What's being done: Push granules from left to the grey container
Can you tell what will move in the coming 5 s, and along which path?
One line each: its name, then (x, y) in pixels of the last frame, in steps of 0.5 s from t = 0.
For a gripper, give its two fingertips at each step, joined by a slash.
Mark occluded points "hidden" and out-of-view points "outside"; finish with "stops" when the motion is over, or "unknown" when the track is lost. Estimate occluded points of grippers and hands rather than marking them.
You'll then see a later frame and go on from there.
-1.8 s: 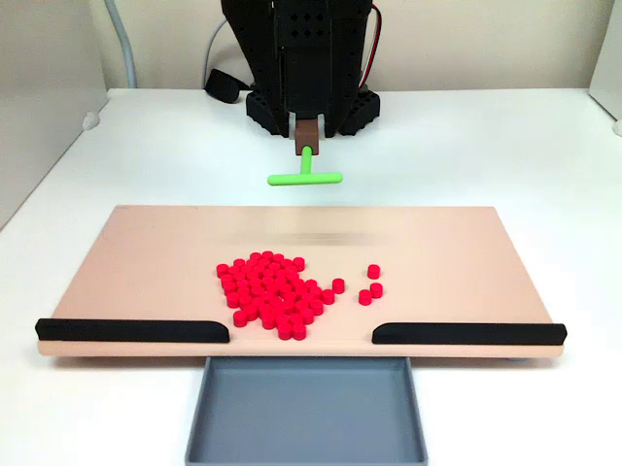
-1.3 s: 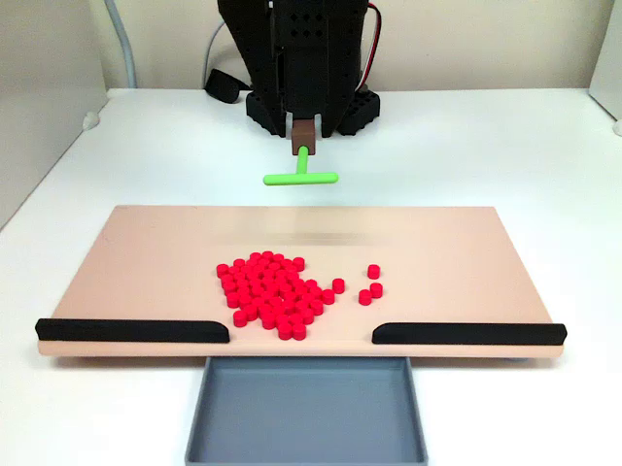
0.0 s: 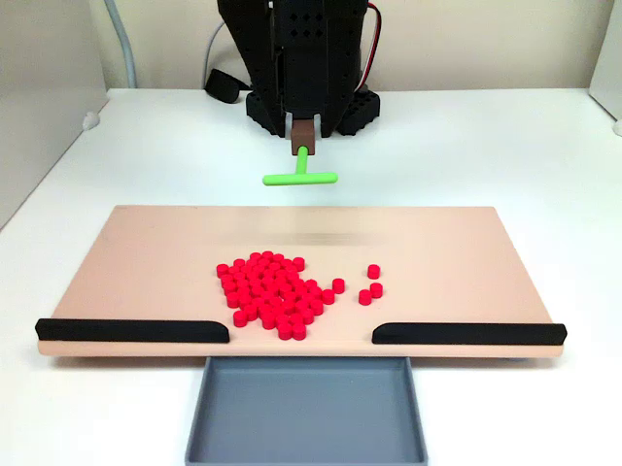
green T-shaped pusher with brown handle: (302, 157) (303, 157) (339, 157) (383, 156) (416, 176) (441, 211) (466, 246) (466, 263) (471, 272) (471, 279) (462, 283)
gripper: (292, 130)/(303, 130) (291, 130)/(304, 130) (358, 121)/(369, 122) (398, 124)/(408, 127) (449, 160)/(456, 166) (485, 179)/(490, 185) (506, 220)/(510, 227) (508, 241)/(513, 249) (519, 251)/(523, 259) (512, 258)/(517, 266) (495, 265)/(499, 274)

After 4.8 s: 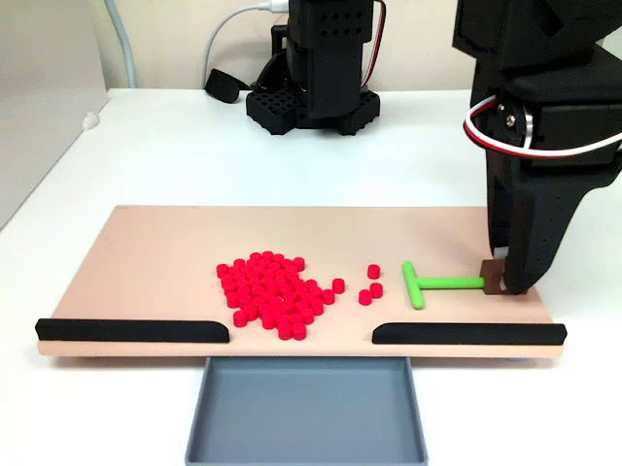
green T-shaped pusher with brown handle: (466, 282) (455, 284) (441, 285) (423, 285) (406, 290) (396, 296) (390, 300) (378, 303) (376, 306) (373, 309) (367, 313)
gripper: (501, 264)/(505, 271) (486, 267)/(490, 276) (476, 269)/(480, 278) (458, 268)/(462, 277) (440, 269)/(444, 277) (427, 272)/(433, 281) (414, 276)/(421, 284) (399, 279)/(406, 287) (392, 283)/(400, 291) (390, 284)/(398, 292) (380, 289)/(389, 297)

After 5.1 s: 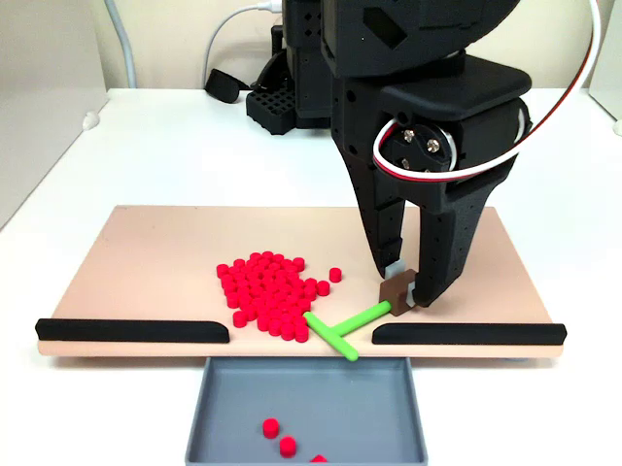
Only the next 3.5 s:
green T-shaped pusher with brown handle: (366, 314) (353, 320) (351, 318) (332, 293) (327, 238) (321, 183) (315, 137) (301, 147)
gripper: (379, 289)/(387, 296) (364, 294)/(374, 302) (360, 295)/(370, 301) (353, 255)/(365, 258) (353, 134)/(365, 136) (317, 89)/(329, 89) (304, 111)/(315, 111) (290, 122)/(303, 122)

